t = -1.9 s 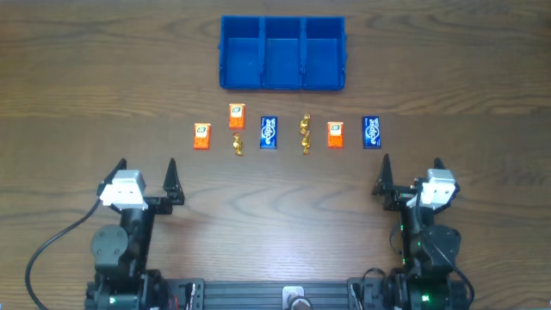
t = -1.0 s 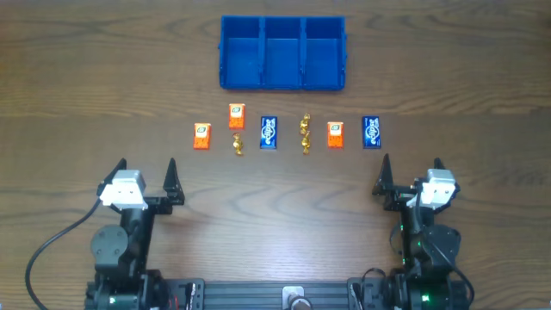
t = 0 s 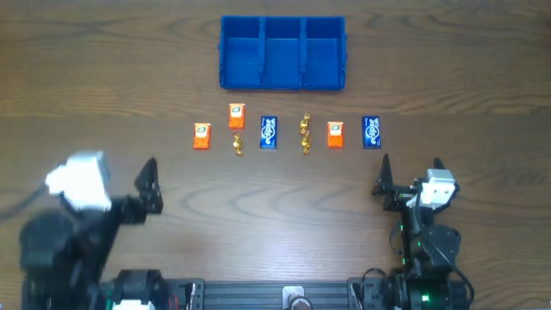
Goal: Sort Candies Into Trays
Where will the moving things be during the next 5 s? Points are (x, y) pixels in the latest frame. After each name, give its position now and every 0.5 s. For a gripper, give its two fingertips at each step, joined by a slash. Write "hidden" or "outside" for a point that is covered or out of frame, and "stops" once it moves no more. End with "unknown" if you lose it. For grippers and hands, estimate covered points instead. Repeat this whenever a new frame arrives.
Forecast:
orange Tic Tac box: (201, 136) (201, 136) (201, 136) (201, 136) (201, 136) (201, 136) hidden (200, 133) hidden hidden (242, 67)
robot's left gripper: (106, 146)/(162, 151) (164, 115)/(205, 117) (186, 126)/(222, 126) (195, 120)/(232, 123) (192, 124)/(228, 128) (189, 129)/(223, 130) (197, 131)/(216, 132) (204, 117)/(216, 118) (224, 9)/(240, 9) (237, 38)/(251, 38) (228, 46)/(268, 46)

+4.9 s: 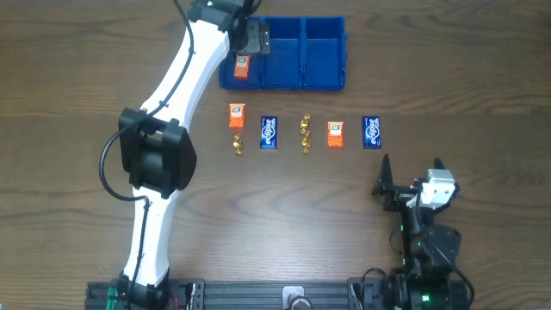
orange Tic Tac box: (237, 116) (237, 116) (237, 116) hidden hidden hidden hidden hidden (234, 71) stops
robot's left gripper: (228, 38)/(268, 37) (230, 64)/(273, 67) (223, 104)/(261, 104) (227, 112)/(262, 112) (237, 115)/(249, 115) (243, 100)/(255, 100) (240, 19)/(254, 19) (235, 39)/(252, 39) (240, 41)/(278, 41) (334, 117)/(372, 121) (329, 132)/(363, 133)

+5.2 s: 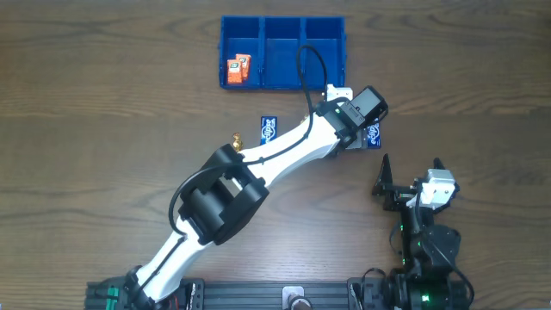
robot's left gripper: (330, 131)/(362, 132) (337, 135)/(350, 136) (337, 132)/(351, 134) (282, 15)/(298, 13) (244, 37)/(258, 36) (238, 47)/(252, 47) (239, 40)/(253, 40) (220, 31)/(261, 29) (124, 80)/(180, 78) (112, 151)/(164, 152) (135, 154)/(181, 159)

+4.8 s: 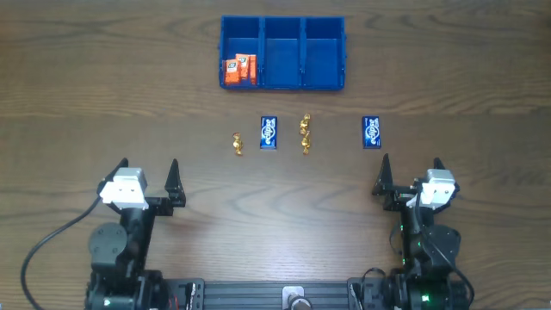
blue Eclipse mint pack: (371, 133) (371, 133) (371, 133) (371, 133) (371, 133) (371, 133) (371, 133) (371, 133) (362, 111) (356, 95) hidden
robot's right gripper: (388, 155)/(434, 158) (388, 155)/(434, 158) (388, 155)/(434, 158) (384, 157)/(429, 159) (386, 118)/(437, 118) (358, 127)/(397, 128) (353, 130)/(389, 131) (358, 135)/(386, 135) (368, 133)/(376, 133) (319, 43)/(330, 42) (281, 37)/(293, 37)

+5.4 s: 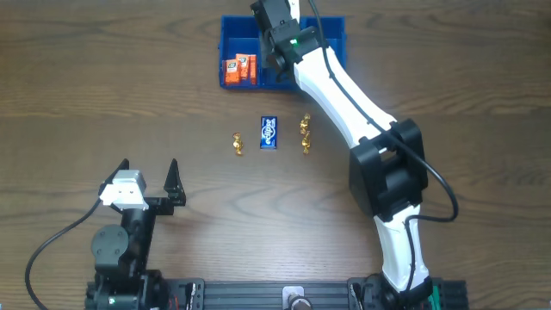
blue Eclipse mint pack: (269, 133) (269, 133) (269, 133) (269, 133) (269, 133) (269, 133) (269, 133) (267, 121) hidden hidden hidden
robot's right gripper: (278, 47)/(290, 46) (270, 46)/(296, 46) (269, 63)/(309, 62) (241, 120)/(282, 117) (249, 135)/(287, 134) (252, 136)/(284, 136) (265, 134)/(276, 134) (268, 115)/(280, 114) (274, 16)/(289, 16) (273, 41)/(286, 41) (275, 41)/(289, 41)

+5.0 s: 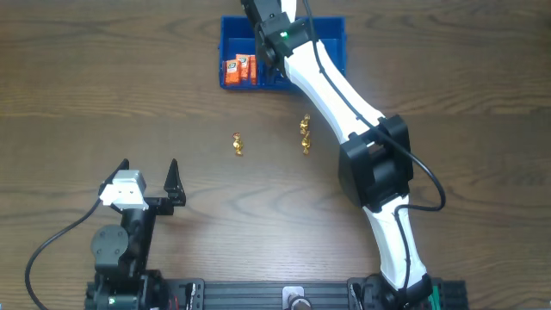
robot's right gripper: (275, 41)/(289, 41) (266, 50)/(306, 51) (214, 101)/(259, 96) (221, 142)/(259, 139) (227, 144)/(258, 143) (239, 143)/(246, 143) (242, 123)/(247, 123) (324, 20)/(331, 21) (333, 40)/(339, 40) (326, 40)/(332, 41) (305, 40)/(346, 42)

